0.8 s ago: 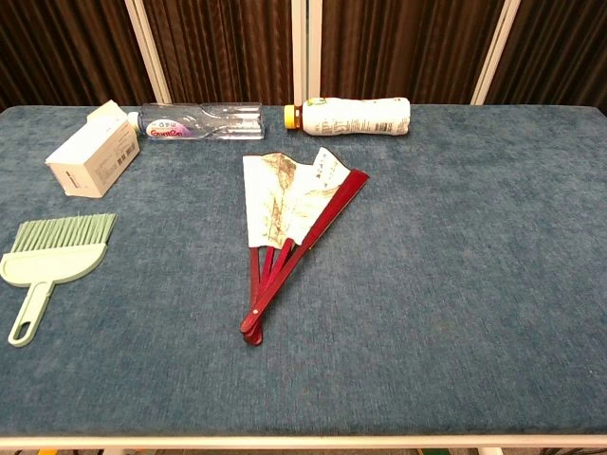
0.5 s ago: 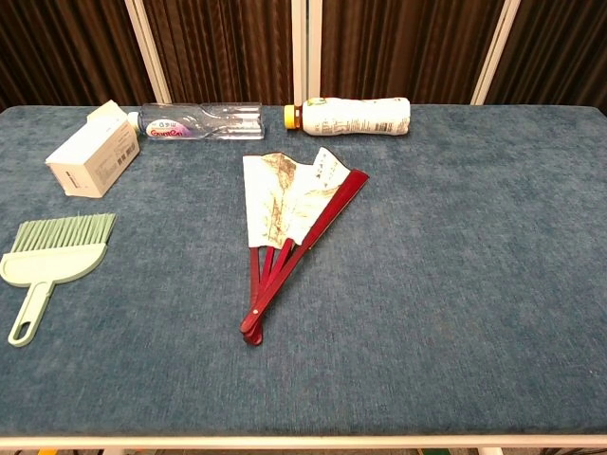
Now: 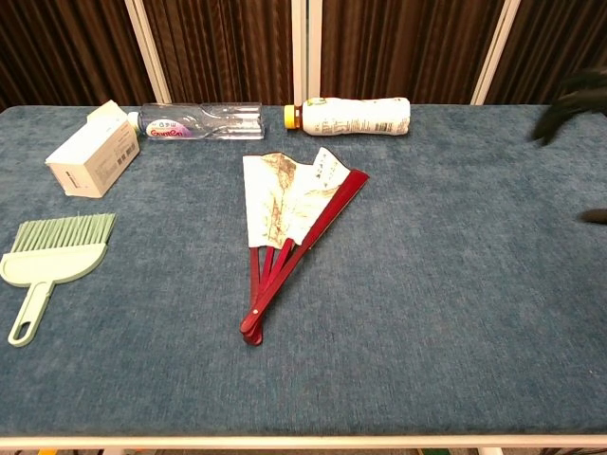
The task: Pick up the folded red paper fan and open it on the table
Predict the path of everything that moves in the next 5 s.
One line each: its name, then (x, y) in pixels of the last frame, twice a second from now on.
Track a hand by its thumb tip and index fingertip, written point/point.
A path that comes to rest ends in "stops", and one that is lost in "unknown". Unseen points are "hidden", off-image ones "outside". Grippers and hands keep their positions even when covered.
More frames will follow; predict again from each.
red folding paper fan: (288, 218) (288, 218) (285, 215) (276, 210) (270, 186) (280, 129) (299, 27) (266, 31) (258, 43) (250, 53) (266, 56)
left robot hand: outside outside outside outside outside outside (57, 92)/(96, 27) (196, 94)/(190, 42) (219, 82)/(195, 50) (229, 77)/(193, 58) (182, 94)/(154, 66)
right robot hand: (580, 217)/(541, 144) (381, 243)/(348, 202) (331, 238)/(309, 206) (294, 228)/(282, 210) (284, 188)/(276, 180) (301, 116)/(292, 106) (322, 3)/(314, 0) (282, 2)/(276, 0) (260, 8)/(263, 0) (250, 10)/(260, 0) (312, 7)/(316, 0)

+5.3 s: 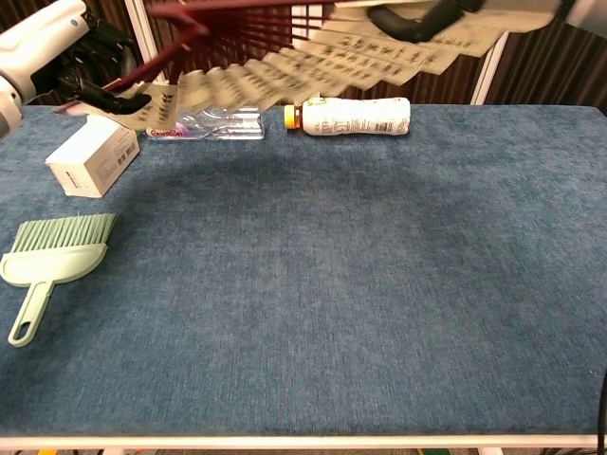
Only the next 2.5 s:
red folding paper fan: (294, 57) (320, 72) (337, 127) (341, 170) (361, 196) (370, 214)
left robot hand: (150, 99)/(126, 74) (145, 109)/(129, 95) (152, 141)/(131, 124) (167, 178)/(163, 140) (177, 203)/(206, 100) (120, 163)/(134, 47)
right robot hand: (369, 12)/(367, 0) (438, 52)/(427, 34) (478, 125)/(467, 109) (483, 185)/(465, 159) (517, 254)/(455, 155) (561, 220)/(525, 118)

